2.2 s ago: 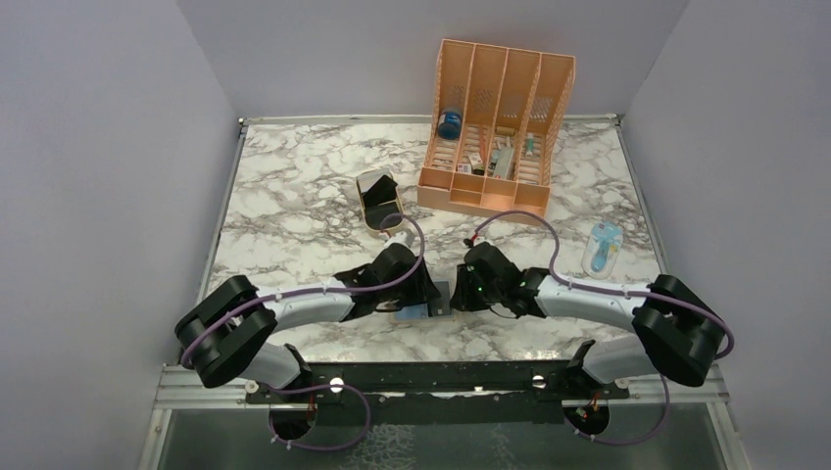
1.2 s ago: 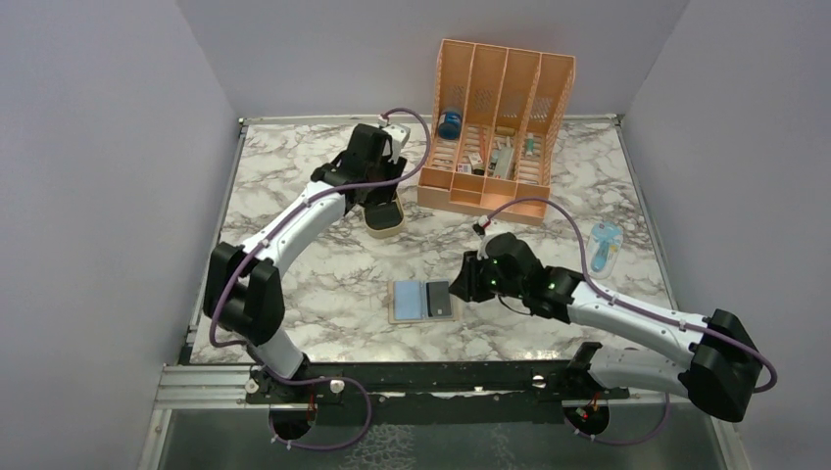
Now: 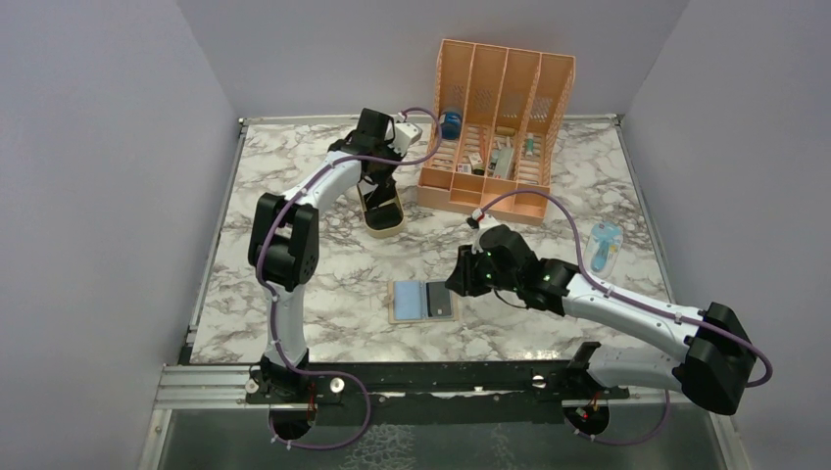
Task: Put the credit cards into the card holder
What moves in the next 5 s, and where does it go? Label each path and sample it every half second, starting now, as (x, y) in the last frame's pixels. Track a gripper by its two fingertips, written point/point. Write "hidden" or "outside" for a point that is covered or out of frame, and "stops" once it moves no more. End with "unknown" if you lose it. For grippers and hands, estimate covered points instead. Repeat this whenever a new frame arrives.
black credit card: (380, 193) (385, 200) (395, 218) (409, 260) (413, 271) (413, 277) (421, 282) (428, 285) (426, 286) (426, 290) (429, 294)
robot's left gripper: (387, 177)/(387, 177) (390, 163)/(390, 163) (398, 199)/(398, 199) (407, 242)/(407, 242) (407, 251)/(407, 251) (407, 254)/(407, 254) (402, 259)/(409, 258) (385, 276)/(397, 273) (379, 295)/(396, 291) (382, 297)/(388, 296) (385, 298)/(386, 298)
robot's right gripper: (447, 284)/(453, 282) (451, 277)/(459, 275) (447, 277)/(454, 275) (435, 272)/(446, 271) (423, 274)/(429, 273) (424, 276)/(424, 276) (433, 282)/(434, 282) (436, 286)/(437, 286) (433, 287)/(434, 287) (433, 289)/(434, 289) (437, 296)/(438, 296)

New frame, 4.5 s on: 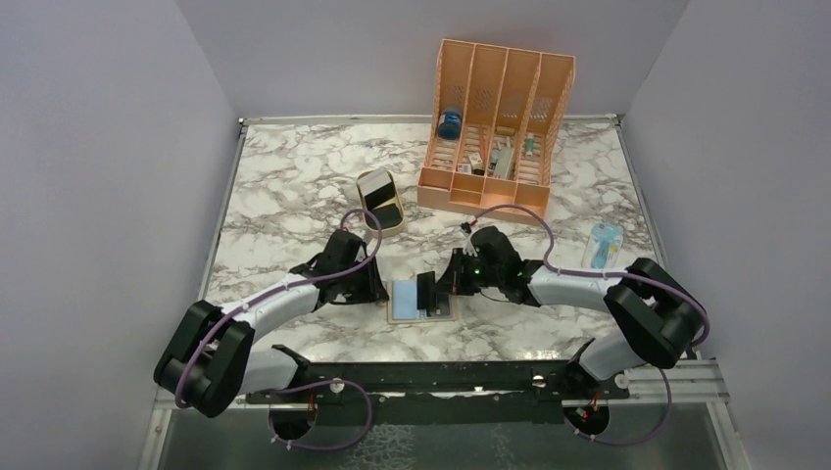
robot's right gripper: (433, 289)/(434, 289) (437, 296)/(438, 296) (443, 297)/(444, 298) (445, 293)/(446, 294) (442, 295)/(443, 296) (441, 299)/(442, 299) (436, 301)/(437, 301) (436, 302)/(437, 302) (435, 303)/(436, 303) (440, 308)/(441, 308) (439, 301)/(441, 301)

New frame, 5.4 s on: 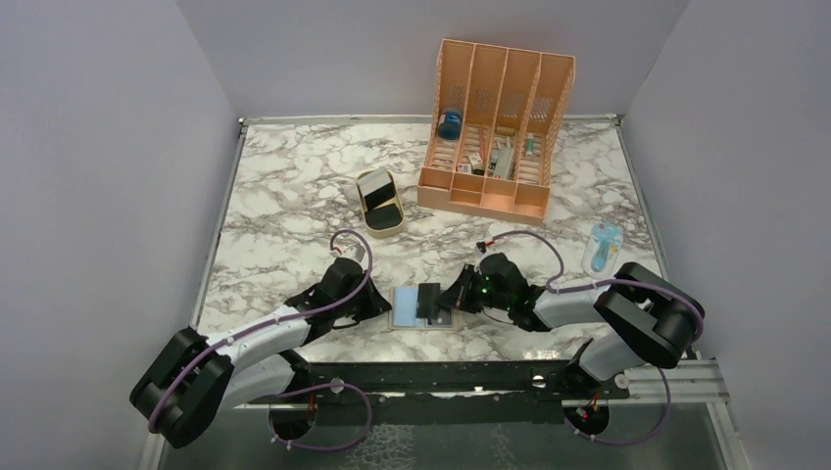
black credit card: (428, 300) (427, 302) (423, 306) (421, 307) (420, 307) (420, 308) (418, 308) (416, 308) (413, 308) stops
robot's right gripper: (436, 300)/(437, 300) (435, 303)/(436, 303) (431, 307)/(432, 307) (429, 307)/(430, 307) (431, 310)/(432, 310) (430, 308)/(431, 309) (426, 308)/(427, 308) (420, 307)/(429, 308) (419, 311)/(426, 311) (412, 309)/(419, 309) (414, 307)/(419, 307)

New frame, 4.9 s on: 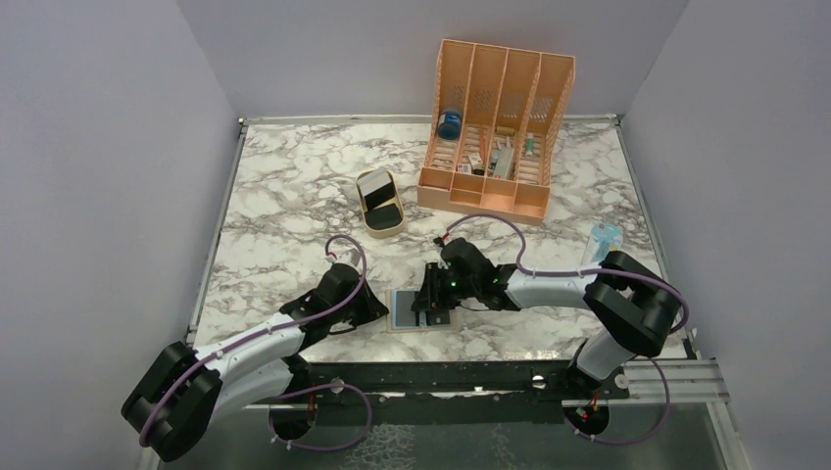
robot's left gripper: (387, 309)/(387, 309) (386, 310)/(386, 310) (387, 309)/(387, 309) (387, 303)/(394, 301) (389, 301)/(399, 297) (390, 302)/(400, 299) (392, 302)/(401, 299) (391, 302)/(401, 299) (391, 302)/(401, 299) stops

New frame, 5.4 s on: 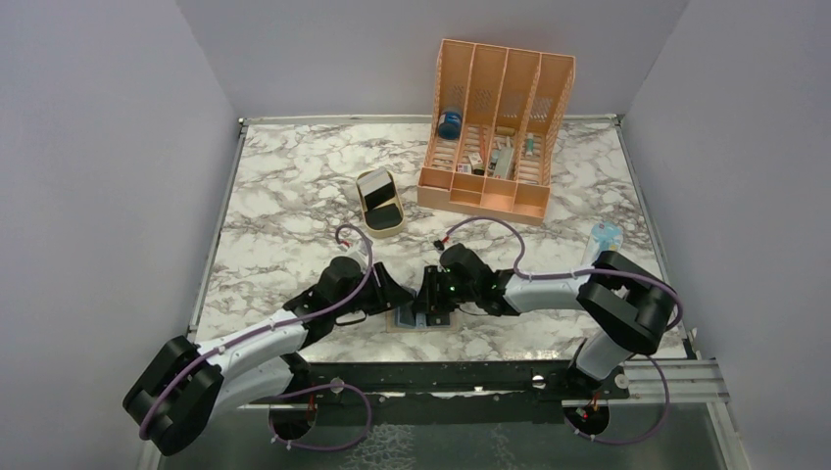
black credit card: (406, 306) (415, 306) (423, 308) hidden hidden hidden hidden hidden hidden hidden hidden
robot's left gripper: (403, 299)/(412, 296) (410, 295)/(419, 293) (421, 296)/(431, 294) (417, 295)/(426, 293) (391, 258)/(406, 258) (376, 202)/(392, 206) (375, 184)/(388, 192) (378, 179)/(389, 188) (370, 185)/(379, 193) (372, 185)/(373, 186) (373, 183)/(373, 183)
robot's right gripper: (412, 309)/(419, 309) (422, 304)/(430, 303) (435, 300)/(447, 298) (439, 300)/(452, 298) (439, 300)/(453, 298) (442, 300)/(455, 298) (444, 304)/(458, 301) (447, 305)/(461, 302) stops

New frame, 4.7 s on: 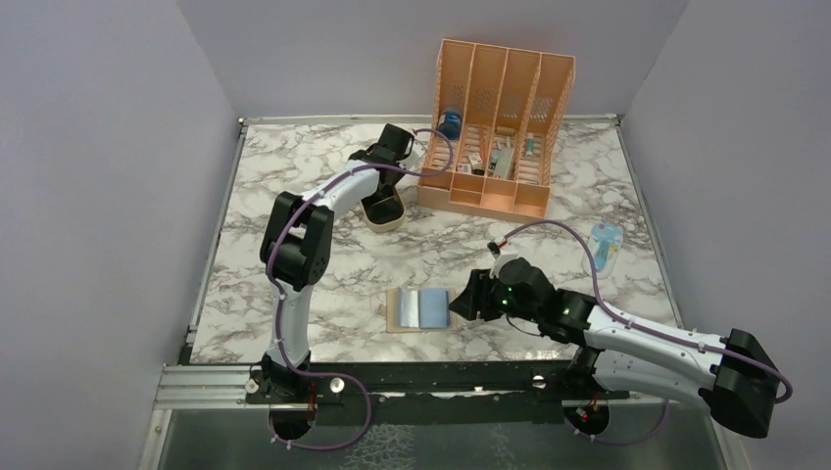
black credit card: (379, 195) (378, 193) (378, 192) (402, 233) (400, 275) (396, 294) (395, 297) (395, 299) (393, 289) (391, 276) (390, 292)
robot's left gripper: (372, 185)/(374, 186) (372, 178)/(372, 178) (383, 179)/(383, 179) (399, 240)/(399, 240) (395, 277)/(395, 277) (393, 289)/(393, 289) (393, 291)/(393, 291) (391, 294)/(391, 294) (385, 272)/(385, 272) (386, 271)/(386, 271) (385, 289)/(385, 289)
robot's right gripper: (451, 305)/(465, 303) (451, 305)/(465, 304) (449, 302)/(462, 300) (445, 306)/(460, 306) (434, 317)/(449, 317) (428, 312)/(444, 313) (423, 308)/(439, 309) (415, 308)/(430, 309) (404, 306)/(418, 306) (399, 300)/(413, 299) (416, 290)/(434, 289)

